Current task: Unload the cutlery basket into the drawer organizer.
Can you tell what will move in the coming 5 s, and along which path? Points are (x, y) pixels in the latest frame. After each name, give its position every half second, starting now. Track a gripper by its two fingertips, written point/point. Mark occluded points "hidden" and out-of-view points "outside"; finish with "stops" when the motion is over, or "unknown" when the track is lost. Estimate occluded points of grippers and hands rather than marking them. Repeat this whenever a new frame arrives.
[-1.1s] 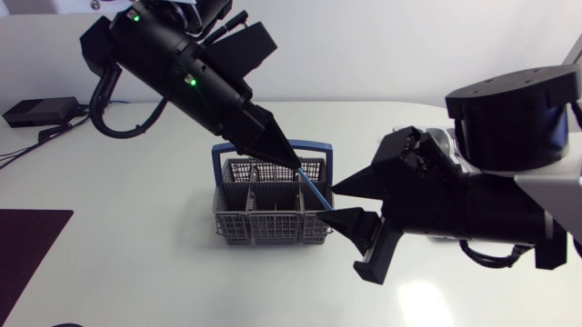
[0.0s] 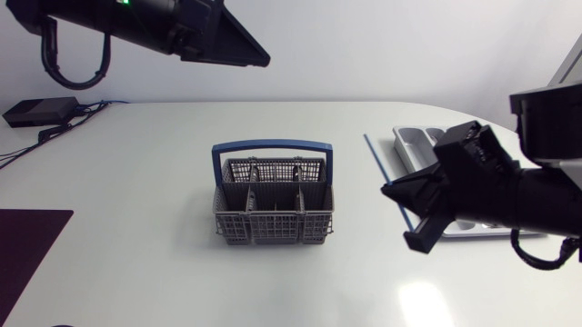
thin blue stick: (389, 183) (451, 178) (446, 190) (438, 198) stops
robot's left gripper: (252, 61)/(263, 62) (196, 116)/(209, 122) (178, 149)/(206, 163) (178, 171)/(205, 187) (195, 187)/(219, 206) (203, 186)/(227, 206) (197, 182)/(224, 202) (141, 144)/(178, 163) (104, 133)/(151, 150) (77, 145)/(129, 155) (73, 174)/(125, 182)
robot's right gripper: (384, 191)/(385, 190) (447, 176)/(448, 175) (438, 186)/(442, 186) (411, 171)/(434, 166) (348, 191)/(371, 179) (342, 201)/(364, 188) (347, 199)/(370, 185) (404, 170)/(444, 155) (439, 163)/(490, 152) (458, 167)/(514, 160) (459, 183)/(516, 176)

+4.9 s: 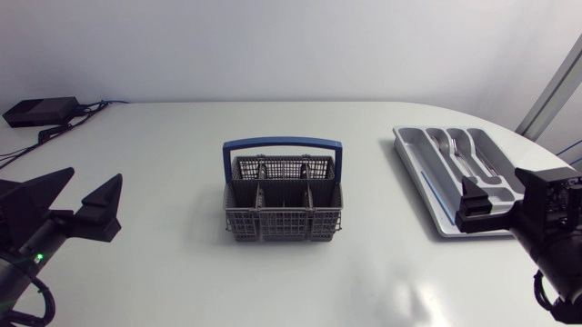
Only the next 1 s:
robot's left gripper: (73, 168)/(125, 176) (74, 195)/(124, 199) (71, 198)/(121, 201)
robot's right gripper: (459, 180)/(515, 173) (462, 190)/(518, 186) (458, 200)/(511, 200)

